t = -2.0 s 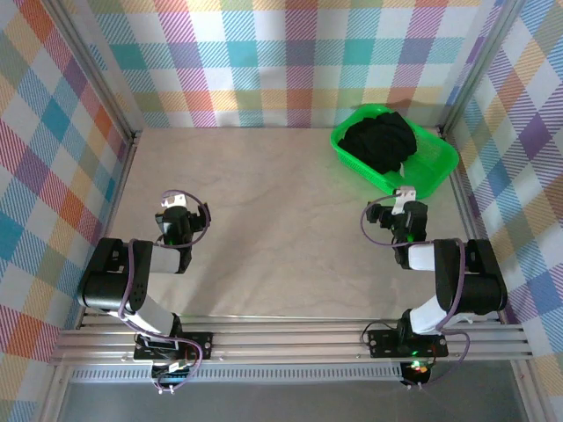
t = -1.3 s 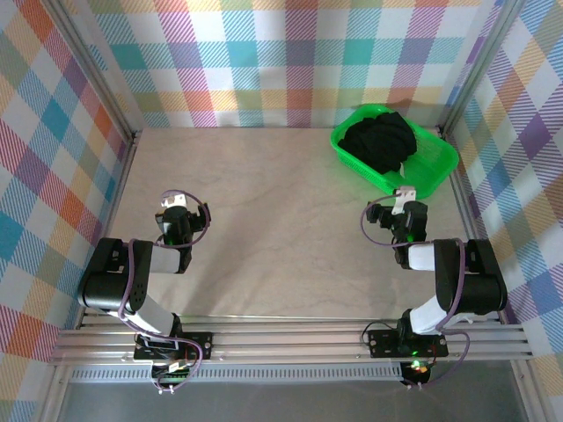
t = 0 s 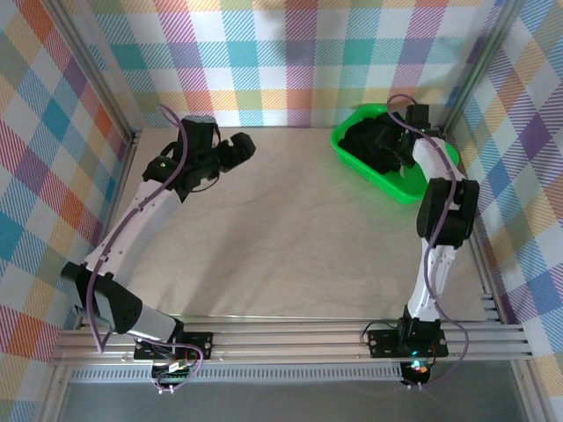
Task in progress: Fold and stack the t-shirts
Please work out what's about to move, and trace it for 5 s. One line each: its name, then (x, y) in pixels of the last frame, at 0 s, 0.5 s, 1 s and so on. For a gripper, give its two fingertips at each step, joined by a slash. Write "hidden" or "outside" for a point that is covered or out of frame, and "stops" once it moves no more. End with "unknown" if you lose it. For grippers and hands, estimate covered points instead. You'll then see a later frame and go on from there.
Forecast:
black t-shirt: (379, 142) (376, 142) (383, 121) (348, 96) (275, 205) (263, 226) (263, 227) (263, 227) (260, 222) (253, 209) (245, 196)
robot's left gripper: (223, 161)/(247, 146) (216, 177)/(237, 164) (222, 183)/(243, 171) (205, 181)/(229, 167) (147, 201)/(174, 178) (177, 249)/(197, 231) (204, 250)/(218, 232) (217, 248)/(230, 238) (218, 239)/(219, 238) (206, 217)/(207, 216) (183, 163)/(184, 162)
robot's right gripper: (382, 142)/(402, 156) (385, 151)/(385, 152) (405, 73)/(406, 74) (350, 10)/(350, 11) (213, 188)/(233, 185) (317, 174)/(333, 182) (338, 165)/(352, 174) (342, 163)/(356, 172) (331, 201)/(349, 210) (344, 234)/(347, 236) (351, 166)/(351, 166)

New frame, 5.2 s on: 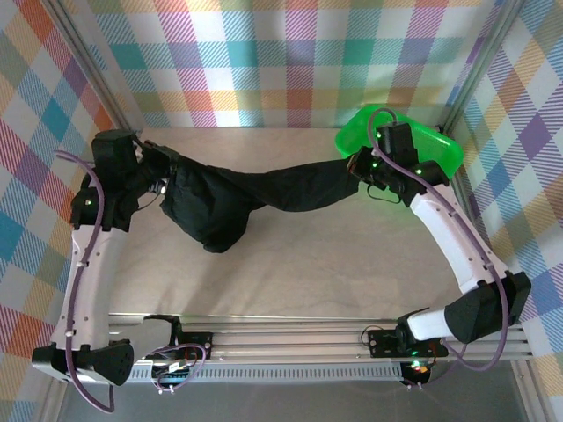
black t-shirt: (243, 192) (245, 206) (250, 236) (250, 236) (237, 218) (238, 178) (245, 194) (235, 199) (230, 196) (232, 195) (235, 196)
robot's left gripper: (175, 156)/(175, 155) (157, 168)/(157, 167) (180, 201)/(180, 200) (180, 201)/(181, 200) (177, 177)/(178, 176) (123, 135)/(123, 133) (75, 129)/(75, 128) (161, 169)/(172, 141) (168, 252)/(178, 232) (168, 251)/(176, 236) (160, 251)/(169, 236)
robot's right gripper: (354, 164)/(354, 164) (362, 172)/(368, 175) (338, 238)/(352, 246) (332, 261)/(345, 269) (328, 198)/(328, 198) (369, 126)/(369, 126) (393, 106)/(393, 106) (318, 134)/(332, 145) (320, 191)/(335, 199) (326, 192)/(336, 196) (346, 203)/(346, 203)

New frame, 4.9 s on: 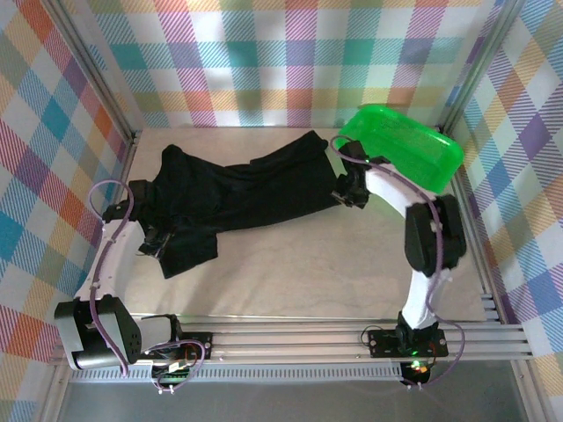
black t-shirt: (234, 195) (244, 204) (251, 211) (251, 210) (250, 210) (246, 210) (249, 200) (254, 180) (259, 160) (252, 162) (255, 180)
green plastic basket: (399, 151) (399, 151) (399, 151) (399, 151) (399, 151) (399, 151) (416, 151) (423, 152) (427, 154) stops
robot's left gripper: (161, 250)/(169, 236) (156, 255)/(168, 238) (145, 259)/(157, 242) (156, 245)/(165, 230) (164, 241)/(172, 227) (177, 236)/(177, 235) (186, 227)/(186, 226) (189, 226)/(189, 225) (159, 136)/(159, 135) (77, 95)/(77, 95) (129, 99)/(129, 98)
robot's right gripper: (344, 200)/(344, 200) (369, 227)/(380, 233) (357, 232)/(367, 239) (363, 228)/(363, 228) (363, 226)/(363, 227) (342, 188)/(342, 188) (346, 162)/(346, 163) (359, 161)/(359, 161) (370, 114)/(370, 114) (432, 88)/(432, 88) (383, 90)/(383, 90)

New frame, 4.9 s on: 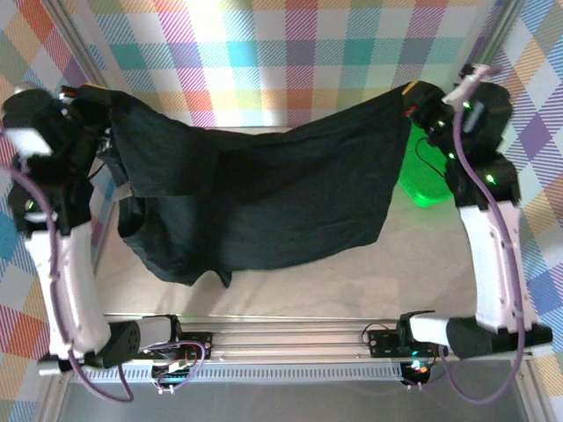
black t-shirt: (252, 188) (268, 147) (260, 175) (251, 204) (256, 205) (260, 206) (269, 198) (269, 198) (269, 199) (268, 200) (267, 203)
robot's left gripper: (101, 91)/(101, 90) (155, 96)/(155, 95) (108, 96)/(108, 95) (177, 251)/(184, 231) (182, 232)/(188, 221) (191, 215)/(198, 206) (202, 200)/(214, 186) (184, 264)/(194, 254) (201, 295)/(209, 286) (206, 291)/(206, 290) (205, 292)/(205, 292)
robot's right gripper: (412, 86)/(412, 86) (359, 73)/(359, 73) (415, 71)/(415, 71) (375, 216)/(388, 227) (334, 203)/(343, 207) (339, 201)/(347, 205) (351, 191)/(362, 198) (365, 220)/(377, 228) (373, 245)/(385, 253) stops

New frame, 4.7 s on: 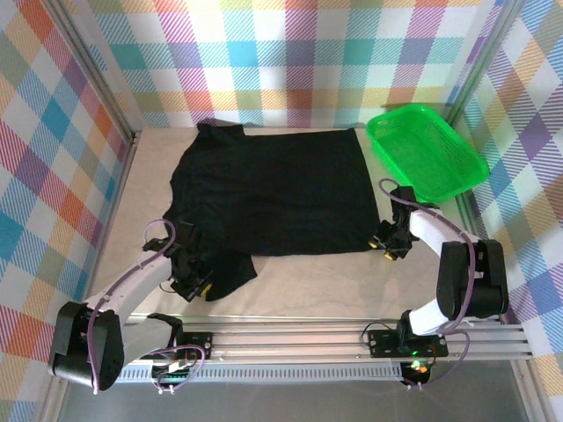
black t-shirt: (268, 200) (266, 205) (264, 215) (267, 217) (270, 206) (269, 198) (268, 196) (268, 195) (268, 195) (267, 196) (265, 216)
robot's left gripper: (206, 290)/(206, 289) (205, 297)/(205, 297) (204, 305)/(204, 304) (202, 282)/(203, 282) (207, 213)/(207, 213) (194, 194)/(195, 193) (194, 187)/(194, 186) (187, 184)/(196, 169) (177, 229)/(184, 218) (166, 247)/(170, 240) (157, 275)/(161, 268)
robot's right gripper: (376, 246)/(385, 253) (377, 245)/(377, 245) (376, 254)/(376, 254) (378, 267)/(378, 267) (375, 236)/(376, 236) (374, 216)/(374, 216) (373, 214)/(373, 214) (370, 204)/(378, 212) (365, 214)/(372, 219) (360, 227)/(368, 232) (362, 255)/(373, 261)

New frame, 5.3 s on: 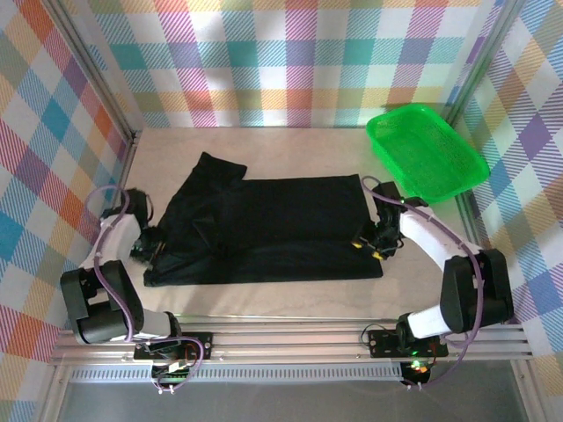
robot's left gripper: (154, 262)/(161, 249) (201, 221)/(214, 213) (207, 212)/(218, 209) (207, 215)/(212, 214) (207, 215)/(207, 215) (191, 205)/(192, 204) (187, 207)/(188, 207) (194, 196)/(199, 193) (230, 219)/(241, 219) (232, 221)/(233, 221) (240, 216)/(240, 216)
robot's right gripper: (358, 245)/(372, 253) (333, 217)/(346, 223) (332, 219)/(345, 224) (324, 208)/(336, 214) (323, 207)/(335, 213) (324, 207)/(335, 213) (325, 210)/(336, 216) (327, 219)/(338, 226) (314, 204)/(325, 212) stops

